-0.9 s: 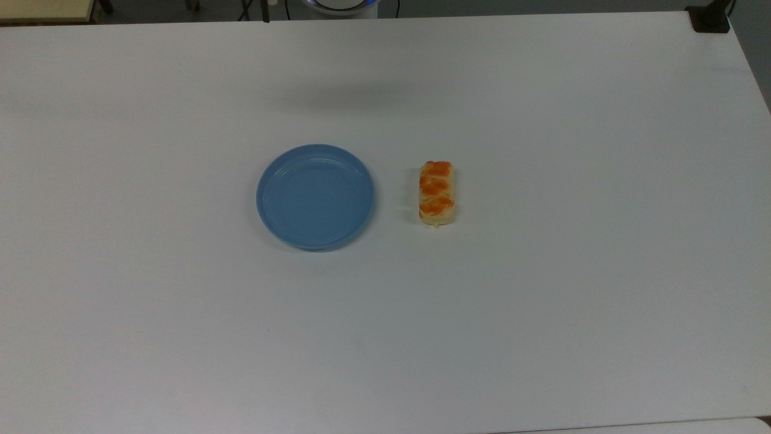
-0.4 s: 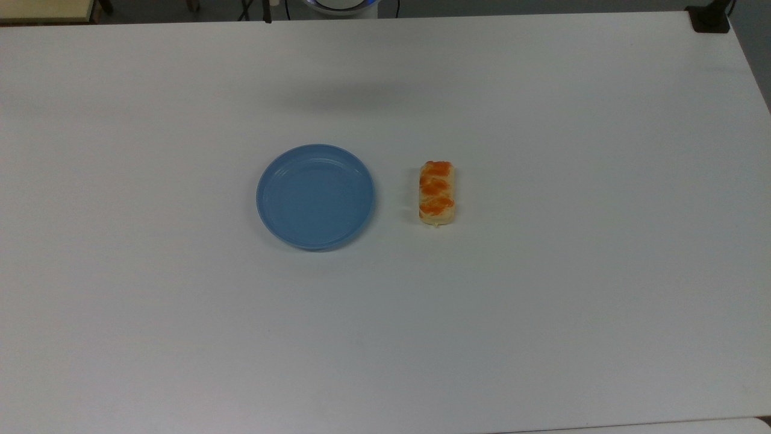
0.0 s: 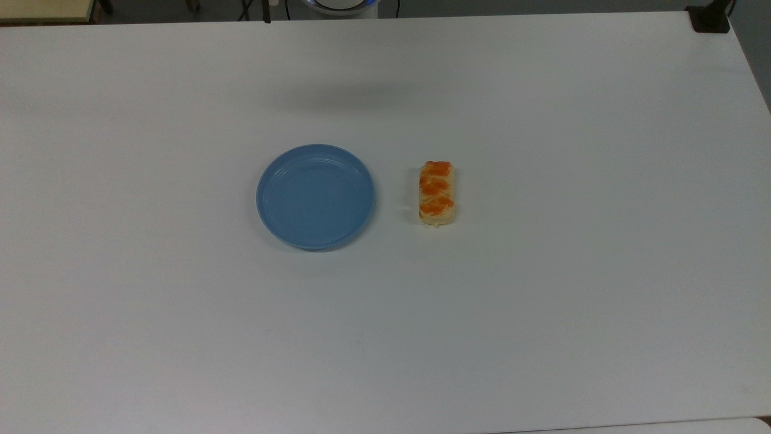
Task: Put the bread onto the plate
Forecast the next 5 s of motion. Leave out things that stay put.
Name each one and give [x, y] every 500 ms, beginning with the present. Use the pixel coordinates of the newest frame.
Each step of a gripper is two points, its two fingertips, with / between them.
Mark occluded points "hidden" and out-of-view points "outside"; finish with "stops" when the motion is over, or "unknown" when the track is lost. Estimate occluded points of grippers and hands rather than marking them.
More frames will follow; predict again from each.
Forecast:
toasted bread: [437, 193] [437, 193] [437, 193] [437, 193] [437, 193] [437, 193] [435, 193] [413, 186] [334, 176] [316, 194] [321, 197]
black two-finger gripper: [188, 11]/[266, 22] [182, 16]/[262, 24] [197, 31]/[276, 29] [302, 108]/[368, 95] [393, 143]/[450, 135] [410, 174]/[467, 171] [402, 198]/[453, 199] [391, 191]/[431, 189] [314, 180]/[353, 178] [297, 200]/[335, 200] [289, 200]/[341, 202]

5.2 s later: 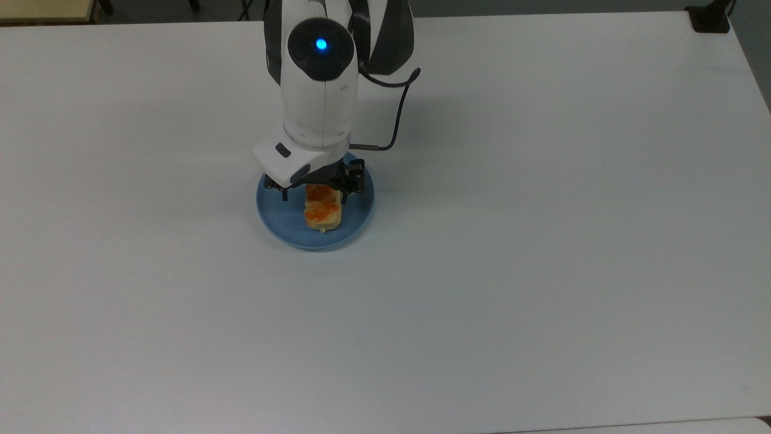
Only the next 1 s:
black two-finger gripper: [286, 200]/[343, 203] [240, 118]/[308, 131] [177, 25]/[249, 42]

